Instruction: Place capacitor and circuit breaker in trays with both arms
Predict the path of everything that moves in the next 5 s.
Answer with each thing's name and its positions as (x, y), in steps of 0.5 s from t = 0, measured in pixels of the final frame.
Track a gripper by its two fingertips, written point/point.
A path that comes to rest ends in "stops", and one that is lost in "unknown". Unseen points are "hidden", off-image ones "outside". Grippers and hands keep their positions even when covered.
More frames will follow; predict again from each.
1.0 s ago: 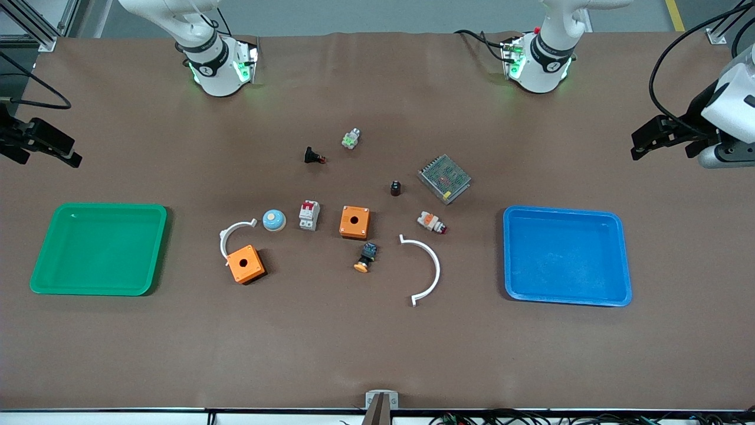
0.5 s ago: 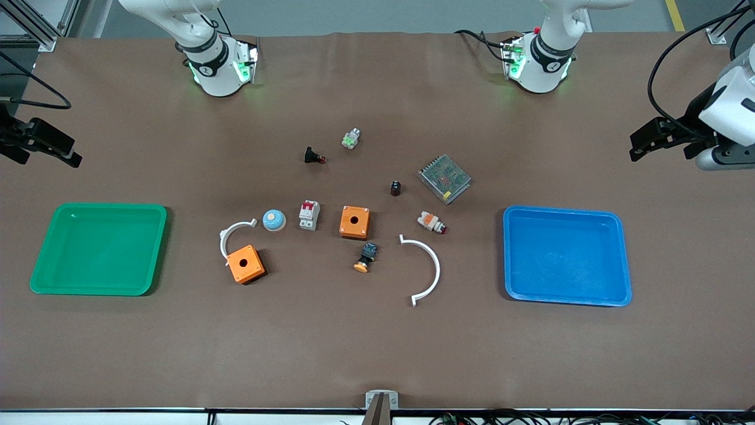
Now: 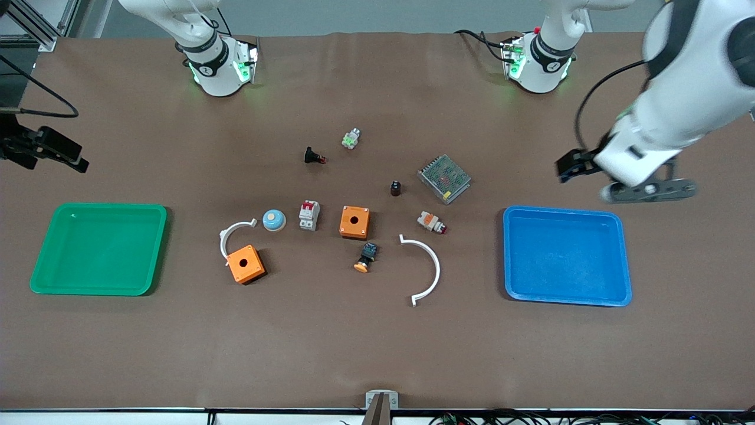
white and red circuit breaker: (309, 215) (309, 215) (309, 215) (309, 215) (309, 215) (309, 215) (309, 215) (309, 215) (308, 215) (265, 215) (192, 226)
robot's left gripper: (566, 178)/(612, 176) (452, 197)/(487, 184) (404, 201)/(430, 185) (388, 196)/(407, 181) (388, 194)/(405, 181) (391, 191)/(399, 185) (411, 213)/(420, 206) (488, 245)/(498, 237) (565, 260)/(576, 254) (567, 262)/(578, 256) (575, 279)/(603, 263)
robot's right gripper: (37, 165)/(84, 168) (89, 180)/(133, 180) (201, 195)/(242, 194) (246, 203)/(282, 204) (266, 209)/(299, 210) (283, 212)/(315, 212) (287, 213)/(316, 214) (297, 213)/(319, 214) (302, 214)/(315, 215) (246, 215)/(260, 216) (133, 234)/(147, 236)

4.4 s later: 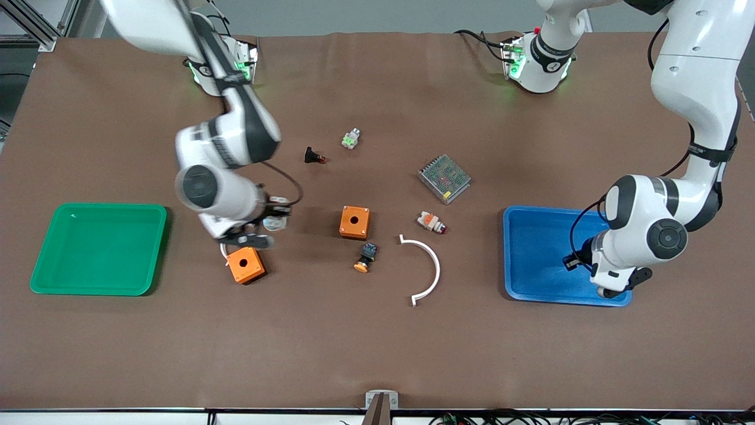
white and red circuit breaker: (277, 212) (204, 224) (131, 236) (89, 247) (94, 257) stops
robot's left gripper: (568, 261)/(578, 256) (569, 275)/(596, 261) (625, 264)/(662, 247) (660, 203)/(711, 193) (669, 150)/(724, 143) (664, 138)/(718, 133) stops
robot's right gripper: (267, 212)/(281, 213) (141, 233)/(155, 235) (94, 234)/(108, 236) (80, 247)/(93, 246) (85, 259)/(98, 258) (72, 261)/(101, 260) (77, 243)/(110, 247) (86, 181)/(124, 184) (43, 158)/(86, 162) (14, 161)/(61, 166) (12, 161)/(59, 166)

